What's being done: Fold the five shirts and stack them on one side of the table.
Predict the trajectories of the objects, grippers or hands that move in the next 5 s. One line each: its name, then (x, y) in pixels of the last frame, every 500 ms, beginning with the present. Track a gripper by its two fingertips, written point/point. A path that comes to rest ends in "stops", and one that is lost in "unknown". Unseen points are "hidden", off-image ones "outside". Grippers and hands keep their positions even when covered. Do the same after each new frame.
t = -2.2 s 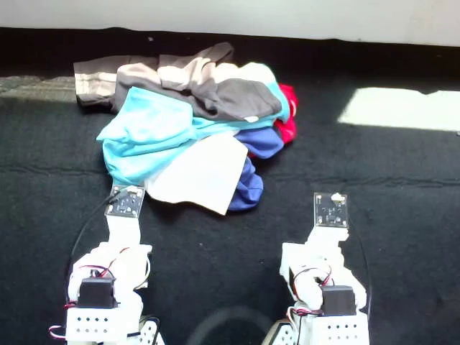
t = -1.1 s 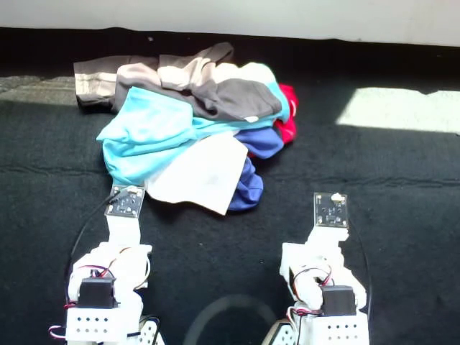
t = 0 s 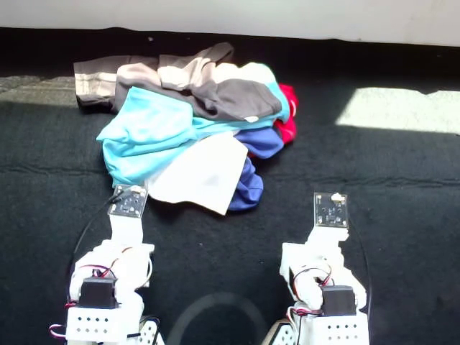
gray shirt: (180, 86) (180, 86) (180, 86) (179, 86) (165, 90) (132, 105) (115, 119) (115, 119) (115, 119) (106, 117) (83, 123)
turquoise shirt: (176, 128) (176, 128) (176, 128) (177, 129) (154, 131) (72, 158) (4, 188) (7, 181) (7, 181) hidden hidden
white shirt: (199, 171) (199, 171) (199, 171) (192, 172) (139, 174) (43, 170) (7, 186) (6, 223) (6, 223) (6, 223) (6, 229)
dark blue shirt: (236, 165) (236, 165) (236, 165) (232, 166) (193, 177) (87, 211) (12, 240) stops
left gripper: (141, 183)/(147, 181) (121, 175)/(152, 175) (129, 152)/(184, 152) (157, 150)/(189, 151) (127, 145)/(141, 147) (57, 141)/(65, 142) outside outside (92, 158)/(139, 167) (62, 151)/(92, 157) (23, 142)/(30, 144)
right gripper: (327, 223)/(321, 223) (327, 223)/(321, 223) (327, 223)/(321, 223) (327, 223)/(321, 223) (327, 223)/(321, 223) (326, 223)/(321, 223) (324, 222)/(307, 228) (332, 220)/(296, 233) (362, 218)/(317, 224) (379, 212)/(329, 216) (386, 200)/(335, 207)

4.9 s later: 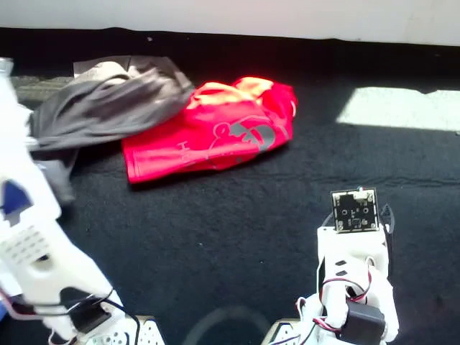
red printed shirt: (207, 131) (207, 131) (207, 131) (207, 131) (207, 131) (207, 131) (207, 131) (204, 132) (194, 147) (185, 162) (186, 164)
gray shirt: (95, 115) (34, 154) (23, 160) stops
white shirt: (6, 223) (9, 255) stops
left gripper: (23, 142)/(30, 144) outside outside outside outside (112, 117)/(141, 110) (129, 116)/(135, 116) (124, 114)/(130, 114) (107, 160)/(113, 160) (90, 205)/(95, 207) (83, 224)/(88, 225)
right gripper: (387, 204)/(335, 211) (381, 185)/(336, 190) (352, 171)/(345, 171) (352, 171)/(345, 171) (349, 178)/(342, 178) (345, 188)/(338, 188) (345, 187)/(338, 187) (337, 178)/(329, 179) (291, 164)/(281, 166) (245, 149)/(232, 153) (229, 131)/(216, 136)

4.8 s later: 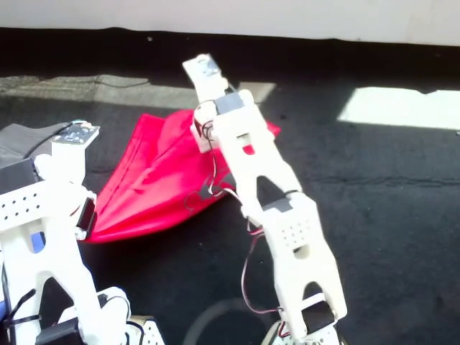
red printed shirt: (180, 171) (195, 154) (210, 160) (218, 197) (220, 220) (221, 221) (221, 221) (221, 220) (235, 181) (223, 213) (219, 218)
left gripper: (80, 233)/(85, 234) (88, 210)/(93, 212) (88, 195)/(93, 196) (90, 197)/(95, 198) (117, 206)/(122, 208) (122, 208)/(132, 212) (121, 208)/(126, 210) (121, 208)/(126, 210) (112, 147)/(117, 149) (113, 193)/(118, 195) (115, 212)/(120, 214)
right gripper: (217, 140)/(203, 145) (246, 118)/(237, 121) (276, 122)/(270, 124) (298, 182)/(292, 184) (311, 229)/(296, 233) (313, 194)/(286, 198) (276, 182)/(257, 184) (271, 167)/(265, 169) (313, 117)/(308, 119) (303, 183)/(298, 185) (309, 236)/(296, 241)

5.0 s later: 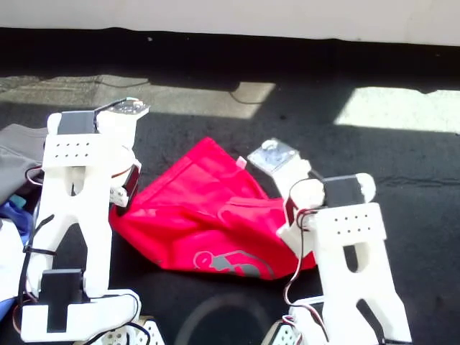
left gripper: (115, 212)/(120, 214) (115, 212)/(120, 214) (115, 212)/(120, 214) (115, 212)/(120, 214) (115, 212)/(120, 214) (115, 212)/(120, 214) (115, 212)/(120, 214) (115, 212)/(120, 214) (115, 210)/(120, 212) (113, 206)/(119, 209) (112, 202)/(117, 204)
right gripper: (309, 236)/(296, 241) (295, 215)/(280, 222) (282, 208)/(272, 212) (278, 202)/(273, 205) (279, 200)/(271, 203) (279, 204)/(268, 208) (276, 202)/(267, 206) (275, 198)/(268, 201) (283, 183)/(271, 187) (287, 184)/(271, 188) (284, 202)/(267, 207)

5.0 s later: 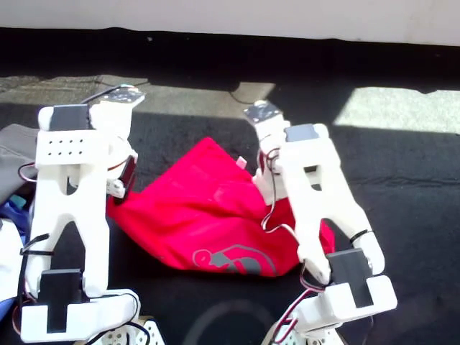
red printed shirt: (219, 214) (215, 212) (213, 211) (213, 211) (213, 210) (218, 189) (216, 202) (221, 218) (223, 221) (223, 221) (240, 196)
left gripper: (112, 202)/(117, 204) (92, 206)/(97, 207) (84, 207)/(89, 209) (83, 207)/(88, 209) (81, 207)/(87, 209) (86, 191)/(91, 192) (103, 220)/(108, 222) (109, 239)/(114, 241) (109, 242)/(114, 244) (109, 242)/(114, 244) (111, 218)/(116, 220)
right gripper: (284, 202)/(267, 207) (270, 236)/(262, 239) (275, 213)/(257, 221) (262, 210)/(249, 216) (248, 208)/(242, 211) (284, 158)/(278, 160) (267, 192)/(262, 195) (281, 242)/(265, 249) (286, 240)/(273, 246) (286, 226)/(280, 229) (321, 153)/(315, 155)

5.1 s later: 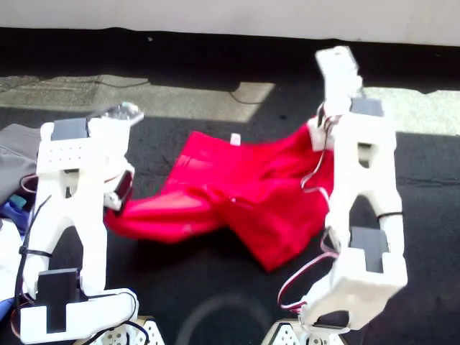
red printed shirt: (243, 191) (242, 186) (242, 183) (241, 183) (241, 182) (241, 180) (241, 175) (245, 163) (256, 139) (233, 173) (259, 205)
left gripper: (111, 213)/(116, 215) (114, 204)/(119, 206) (113, 199)/(118, 200) (110, 198)/(115, 199) (110, 198)/(115, 199) (109, 195)/(114, 196) (105, 188)/(110, 190) (102, 173)/(108, 175) (89, 135)/(99, 138) (38, 138)/(53, 145) (34, 139)/(48, 147)
right gripper: (328, 139)/(322, 141) (343, 127)/(329, 130) (330, 159)/(310, 164) (291, 220)/(272, 228) (279, 223)/(267, 229) (277, 216)/(271, 219) (292, 206)/(287, 208) (321, 177)/(314, 179) (401, 99)/(390, 100) (459, 121)/(450, 123) (459, 167)/(459, 171)

